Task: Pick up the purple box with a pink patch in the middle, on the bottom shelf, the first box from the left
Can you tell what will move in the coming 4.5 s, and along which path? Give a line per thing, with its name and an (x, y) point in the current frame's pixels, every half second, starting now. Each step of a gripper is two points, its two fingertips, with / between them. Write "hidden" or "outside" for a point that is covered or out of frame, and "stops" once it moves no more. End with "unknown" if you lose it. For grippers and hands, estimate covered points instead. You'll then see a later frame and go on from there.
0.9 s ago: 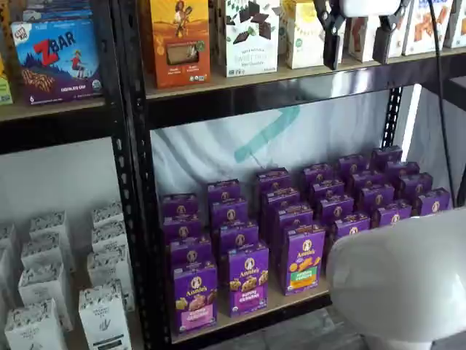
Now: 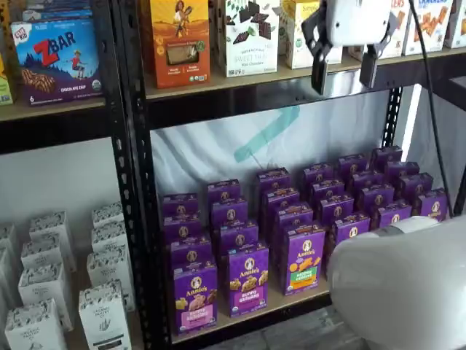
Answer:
white gripper with black fingers: (320, 94)/(368, 87) (303, 136)/(349, 130) (288, 184)/(331, 179) (275, 232)/(316, 227) (260, 276)/(299, 265) (240, 295)/(277, 284) (221, 303)/(258, 294) (205, 294)/(241, 285) (199, 283)/(234, 275) (194, 272)/(226, 264)

